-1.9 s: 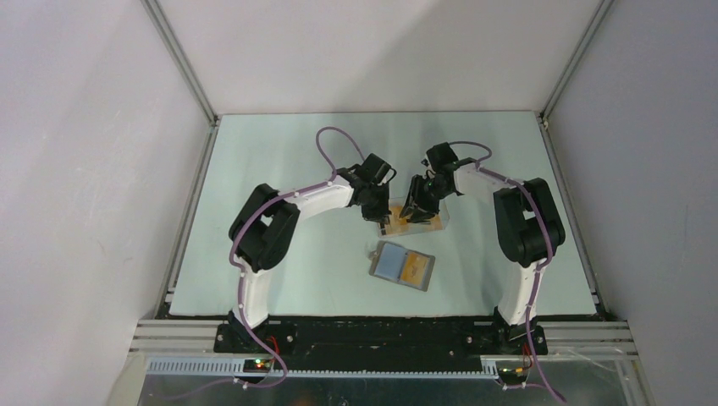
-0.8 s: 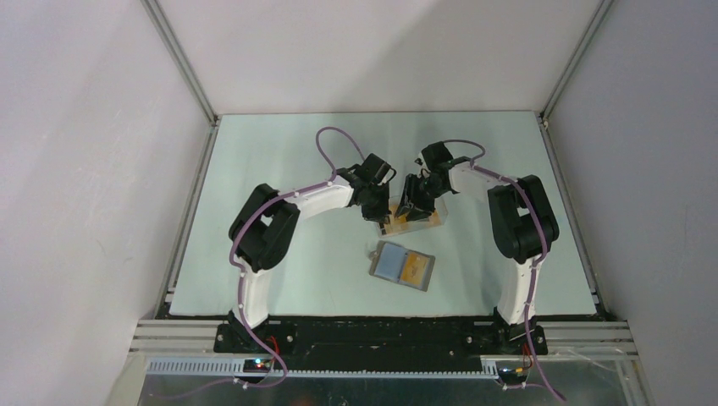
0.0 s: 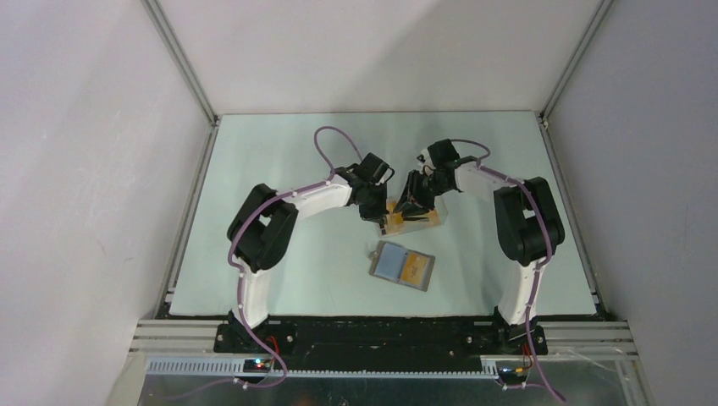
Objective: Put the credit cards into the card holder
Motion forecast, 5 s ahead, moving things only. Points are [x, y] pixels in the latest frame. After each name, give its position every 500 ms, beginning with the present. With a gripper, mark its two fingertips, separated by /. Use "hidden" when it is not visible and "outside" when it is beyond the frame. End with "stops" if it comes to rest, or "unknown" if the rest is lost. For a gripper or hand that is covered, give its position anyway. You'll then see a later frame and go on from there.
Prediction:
robot's right gripper: [394, 212]/[400, 215] [392, 212]/[396, 214] [384, 211]/[387, 212] [383, 213]/[389, 215] [383, 214]/[399, 218] [381, 213]/[398, 220] [379, 212]/[395, 219] [379, 212]/[393, 219] [384, 208]/[399, 215] [403, 210]/[409, 212] [403, 217]/[407, 219]

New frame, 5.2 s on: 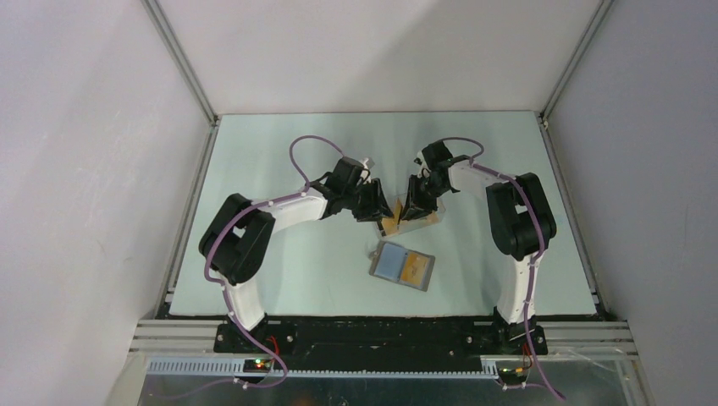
orange credit card with black stripe: [393, 216] [392, 216] [392, 216] [395, 216] [399, 215] [399, 215] [399, 214] [399, 213] [388, 192] [376, 182] [385, 186]
robot's left gripper: [383, 218]/[393, 216] [389, 211]/[400, 208] [392, 217]/[401, 215] [385, 207]/[400, 206] [387, 216]/[401, 215] [393, 214]/[409, 211] [393, 217]/[409, 216] [397, 219]/[397, 219] [388, 209]/[388, 209] [373, 192]/[373, 192] [385, 190]/[385, 190]
robot's right gripper: [403, 217]/[407, 219] [403, 217]/[407, 219] [403, 217]/[407, 219] [403, 217]/[407, 219] [403, 217]/[407, 219] [403, 217]/[408, 219] [401, 217]/[407, 219] [401, 218]/[407, 220] [399, 200]/[418, 206] [413, 186]/[427, 195] [396, 184]/[399, 190]

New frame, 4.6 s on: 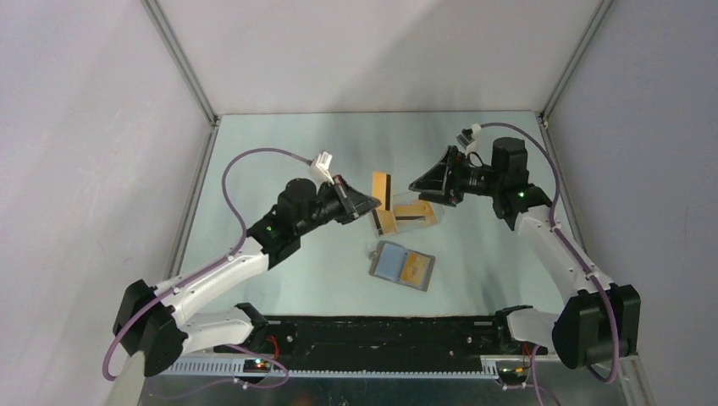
orange credit card with black stripe: [381, 191] [386, 183] [390, 176] [402, 233] [408, 267] [408, 274] [407, 271] [405, 266] [406, 262] [409, 259] [413, 256]
open grey card holder: [402, 266] [402, 266] [402, 266] [402, 266] [402, 266] [402, 266] [402, 265] [403, 261] [406, 258] [409, 256] [412, 254]
robot's left gripper: [378, 200]/[378, 200] [386, 189]/[386, 189] [385, 190]/[389, 187] [362, 240]/[378, 231] [362, 272]/[380, 266] [367, 266]/[381, 261] [371, 263]/[378, 261] [373, 263]/[377, 262] [375, 262]/[376, 262] [377, 262]/[377, 262] [382, 262]/[382, 262]
robot's right gripper: [410, 186]/[418, 195] [393, 181]/[394, 185] [391, 178]/[391, 178] [408, 230]/[408, 230] [409, 275]/[409, 275] [407, 275]/[407, 275] [409, 274]/[409, 274] [404, 268]/[404, 268] [404, 262]/[404, 262] [407, 256]/[407, 256] [413, 258]/[413, 258]

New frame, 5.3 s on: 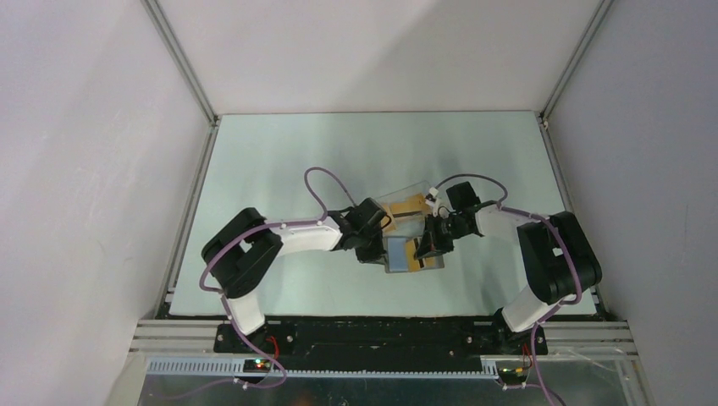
robot's right gripper: [415, 257]/[415, 257] [414, 250]/[414, 250] [412, 249]/[412, 249] [405, 255]/[415, 257] [408, 251]/[427, 253] [399, 258]/[419, 259] [402, 255]/[420, 256] [411, 248]/[418, 249] [417, 252]/[417, 252] [421, 257]/[421, 257] [423, 257]/[423, 257]

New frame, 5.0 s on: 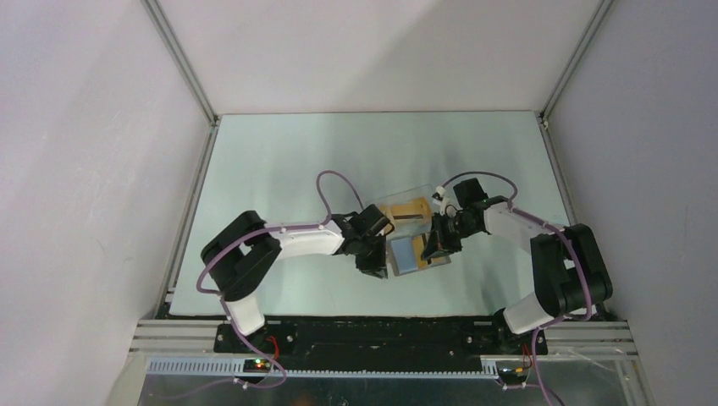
orange credit card with black stripe: [423, 249] [426, 240] [419, 221] [407, 210] [425, 235] [424, 253] [421, 253] [418, 248] [413, 249] [413, 244] [412, 243]
clear plastic card tray: [404, 210] [404, 210] [397, 199] [386, 182] stops
robot's left gripper: [382, 275]/[385, 275] [377, 238]/[382, 238] [380, 234]/[385, 233] [365, 215]/[374, 213] [375, 253]/[393, 251] [384, 260]/[388, 259] [383, 245]/[385, 245] [381, 243]/[382, 243] stops
robot's right gripper: [423, 257]/[423, 257] [426, 247]/[426, 247] [418, 228]/[418, 228] [406, 215]/[406, 215] [427, 241]/[427, 241] [425, 260]/[425, 260] [421, 260]/[421, 260] [419, 253]/[419, 253] [414, 257]/[414, 257] [413, 249]/[413, 249] [408, 249]/[410, 249]

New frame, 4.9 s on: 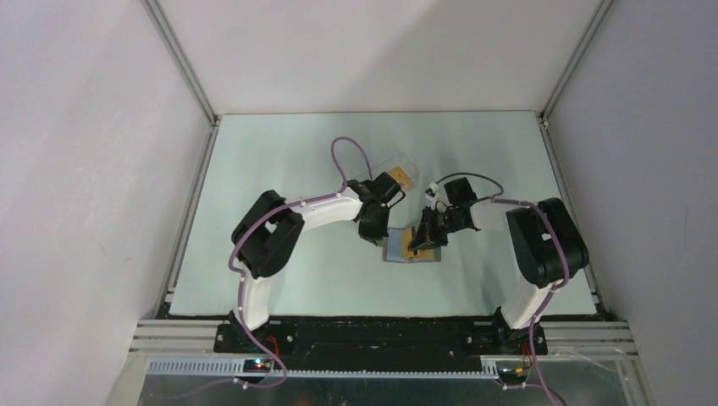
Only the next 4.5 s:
orange credit card with black stripe: [411, 242] [414, 246] [412, 245] [411, 244] [415, 244] [414, 246] [408, 245] [401, 244] [395, 244] [394, 244]
robot's left gripper: [378, 243]/[378, 243] [378, 243]/[378, 243] [378, 243]/[378, 243] [376, 243]/[376, 243] [378, 244]/[378, 244] [377, 244]/[377, 244] [377, 244]/[377, 244] [377, 245]/[377, 245] [361, 242]/[373, 243] [356, 252]/[374, 248]
robot's right gripper: [409, 249]/[409, 249] [402, 247]/[413, 252] [396, 248]/[414, 253] [388, 249]/[409, 255] [394, 252]/[418, 256] [405, 246]/[431, 251] [401, 243]/[421, 249] [389, 244]/[407, 247] [390, 233]/[409, 235] [428, 225]/[448, 235]

